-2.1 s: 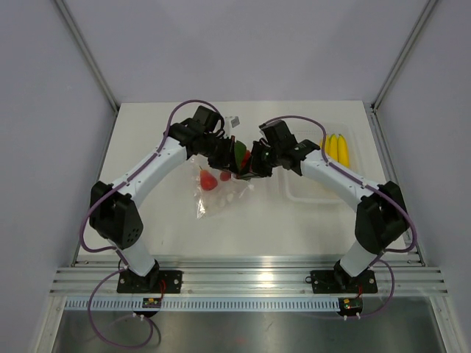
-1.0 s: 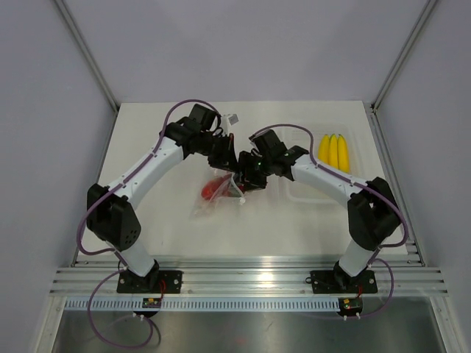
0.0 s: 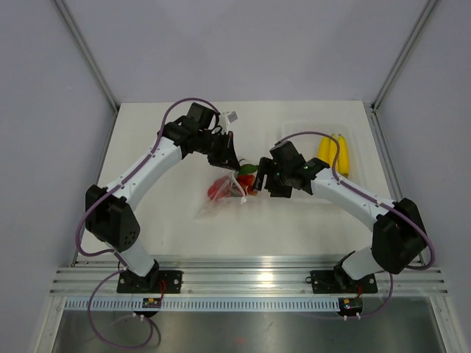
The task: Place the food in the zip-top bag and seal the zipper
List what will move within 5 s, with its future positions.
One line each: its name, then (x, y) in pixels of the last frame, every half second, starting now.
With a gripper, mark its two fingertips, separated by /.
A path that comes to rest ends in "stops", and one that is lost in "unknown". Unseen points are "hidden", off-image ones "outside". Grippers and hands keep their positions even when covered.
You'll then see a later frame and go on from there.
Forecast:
clear zip-top bag with white dots: (223, 190) (226, 186) (241, 165) (239, 163) (235, 172) (231, 170) (230, 169) stops
bunch of yellow bananas: (334, 160) (334, 160) (334, 160) (334, 160) (334, 160) (334, 160) (334, 160) (330, 159) (305, 151) stops
cluster of red fruits with green leaves: (244, 181) (243, 177) (238, 164) (235, 164) (233, 170) (228, 171) stops
red pear: (217, 190) (221, 190) (243, 191) (232, 190) (224, 194) (215, 193) stops
robot's left gripper: (240, 168)/(240, 168) (238, 167)/(238, 167) (221, 152)/(221, 152) (221, 145)/(221, 145) (213, 149)/(213, 149) (217, 148)/(217, 148) stops
robot's right gripper: (253, 189)/(271, 194) (260, 191)/(260, 191) (254, 150)/(254, 150) (260, 147)/(260, 147) (265, 170)/(265, 170) (261, 146)/(279, 149) (339, 161)/(359, 170) (335, 173)/(349, 181) (298, 156)/(307, 162) (307, 144)/(328, 152) (307, 157)/(326, 164)

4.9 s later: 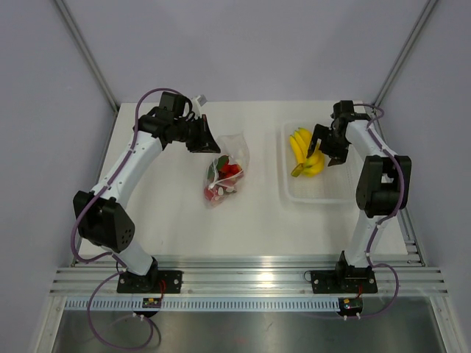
bunch of yellow bananas: (306, 153) (303, 152) (315, 139) (280, 138) (237, 134) (233, 139) (229, 143) (225, 141) (226, 147) (225, 153) (227, 154)
cluster of red fruits with green leaves: (225, 171) (225, 171) (225, 171) (226, 171) (226, 173) (225, 174) (225, 176) (224, 175) (222, 178) (220, 181) (221, 183)
robot's right gripper: (308, 157)/(327, 165) (304, 158)/(318, 164) (318, 147)/(334, 154) (281, 147)/(298, 152) (238, 143)/(255, 147) (240, 144)/(257, 148) (233, 151)/(252, 151) (229, 147)/(249, 145) (233, 154)/(253, 154) (229, 163)/(249, 163) (229, 164)/(249, 164)

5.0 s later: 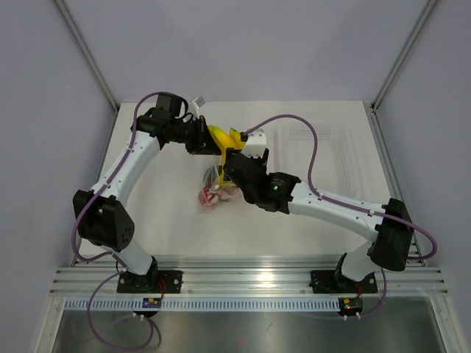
clear zip-top bag with white dots: (222, 174) (222, 173) (223, 174) (224, 173) (224, 173) (224, 173) (232, 167) (231, 166) (235, 175) stops
bunch of yellow bananas: (227, 154) (223, 157) (227, 171) (228, 173) (228, 173) (228, 173) (232, 166) (233, 162) (237, 174) hidden hidden
cluster of red fruits with green leaves: (222, 183) (219, 181) (219, 178) (219, 176) (219, 176) (219, 176) (230, 176) (230, 173) (234, 184) hidden hidden
red pear: (207, 197) (205, 191) (205, 192) (205, 192) (205, 192) (205, 192) (224, 194) (217, 191) (224, 197) (222, 197) (220, 197)
robot's right gripper: (229, 164)/(249, 164) (219, 171)/(243, 169) (222, 160)/(249, 159) (249, 159)/(262, 161) (247, 168)/(256, 169) (248, 161)/(248, 161) (254, 141)/(254, 141) (256, 141)/(256, 141) (244, 155)/(261, 157) (229, 182)/(249, 177) (228, 179)/(243, 175)

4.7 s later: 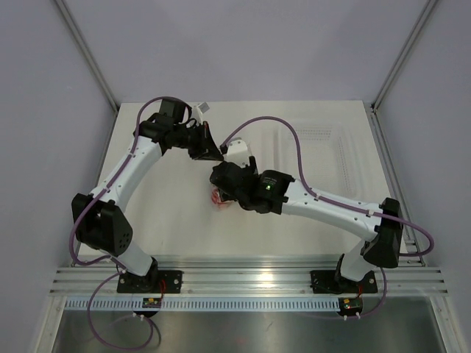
clear zip-top bag with white dots: (233, 177) (232, 177) (229, 178) (220, 182) (206, 186) (199, 187) (207, 187) (223, 181) (228, 178) (230, 175) (233, 170)
bunch of yellow bananas: hidden (233, 178) (232, 177) (225, 178) (214, 184) (208, 191) (216, 191) (231, 182) (236, 179) (235, 177) (233, 171)
cluster of red fruits with green leaves: hidden hidden (216, 185) (206, 189) (191, 187) (184, 184) (192, 184) (210, 182) (216, 181) (221, 182) (230, 185)
red pear: (221, 197) (220, 198) (213, 197) (197, 201) (179, 203) (170, 202) (179, 203) (197, 200) (204, 198) (209, 197) (221, 197)
robot's left gripper: (223, 158)/(223, 158) (223, 158)/(223, 158) (223, 158)/(223, 158) (226, 157)/(226, 157) (224, 160)/(224, 160) (224, 162)/(224, 162) (225, 161)/(225, 161) (231, 156)/(231, 156) (232, 154)/(232, 154) (232, 154)/(232, 154) (227, 143)/(227, 143)
robot's right gripper: (225, 186)/(245, 180) (231, 175)/(247, 171) (242, 163)/(244, 163) (239, 150)/(242, 150) (225, 167)/(229, 167) (221, 173)/(225, 173) (218, 173)/(228, 175) (249, 167)/(262, 170) (263, 178)/(271, 180) (260, 182)/(260, 182) (246, 157)/(246, 157)

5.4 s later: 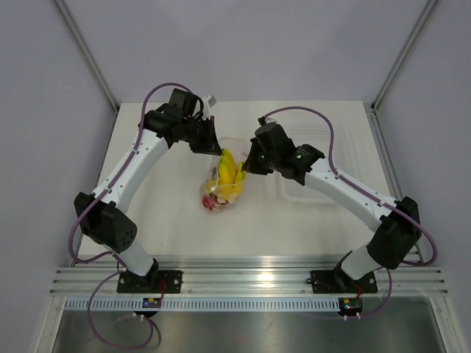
clear zip-top bag with white dots: (224, 174) (235, 177) (235, 177) (236, 178) (233, 179) (226, 174) (222, 169) (224, 166) (225, 165) (225, 165) (217, 164)
bunch of yellow bananas: (227, 175) (234, 175) (237, 177) (239, 183) (236, 185) (228, 180) (224, 174) (225, 172) (226, 171) (225, 171) (219, 169)
cluster of red fruits with green leaves: (221, 188) (239, 189) (234, 185) (232, 175) (232, 174) (227, 167) (225, 161) (225, 159) (226, 158) (227, 156) hidden
red pear: (210, 201) (226, 205) (222, 202) (217, 200) (214, 196) (204, 177) (202, 170) (204, 169) hidden hidden hidden
robot's left gripper: (221, 153)/(221, 153) (226, 160)/(226, 160) (230, 157)/(230, 157) (235, 160)/(235, 160) (235, 159)/(235, 159) (232, 157)/(242, 157) (203, 156)/(220, 155) (194, 181)/(210, 178) (201, 170)/(214, 173) (210, 171)/(211, 171) (216, 165)/(216, 165)
robot's right gripper: (244, 167)/(244, 167) (239, 165)/(239, 165) (244, 167)/(250, 168) (250, 167)/(263, 165) (242, 183)/(251, 182) (237, 179)/(237, 179) (233, 174)/(234, 175) (232, 173)/(234, 173) (231, 172)/(233, 172) (230, 170)/(232, 171) (223, 161)/(225, 162)

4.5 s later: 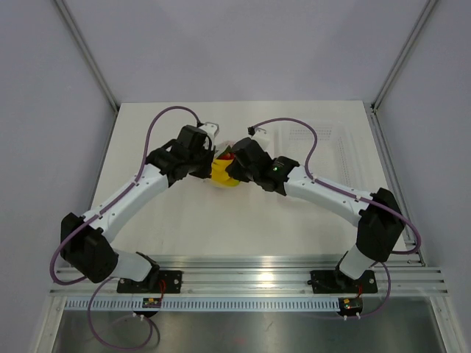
clear zip-top bag with white dots: (224, 165) (217, 164) (209, 163) (214, 171) (225, 170) (229, 172) (235, 173) (247, 166) (248, 165) (246, 166) (238, 166)
bunch of yellow bananas: (225, 171) (219, 169) (212, 167) (222, 175) (230, 175) (234, 174) (240, 173) (246, 162) (246, 160) (245, 161) (239, 163)
cluster of red fruits with green leaves: (227, 156) hidden hidden (206, 179) (215, 172) (220, 173) (229, 176) (255, 174) (261, 173) (258, 175) (242, 179)
red pear: hidden hidden (183, 163) (188, 186) (197, 184) (203, 188) (216, 196) (237, 191) (239, 190) (236, 192) (221, 192)
robot's left gripper: (210, 170)/(211, 170) (216, 165)/(216, 165) (217, 165)/(217, 165) (222, 152)/(222, 152) (227, 154)/(227, 154) (228, 155)/(228, 155) (216, 155)/(232, 154) (207, 154)/(224, 154) (198, 175)/(214, 179) (209, 165)/(220, 171) (223, 164)/(224, 165)
robot's right gripper: (230, 169)/(233, 170) (222, 160)/(224, 161) (222, 159)/(223, 160) (227, 159)/(242, 166) (265, 138)/(276, 142) (259, 156)/(268, 159) (263, 157)/(263, 157) (263, 142)/(263, 142) (262, 143)/(262, 143) (259, 145)/(259, 145) (259, 146)/(259, 146)

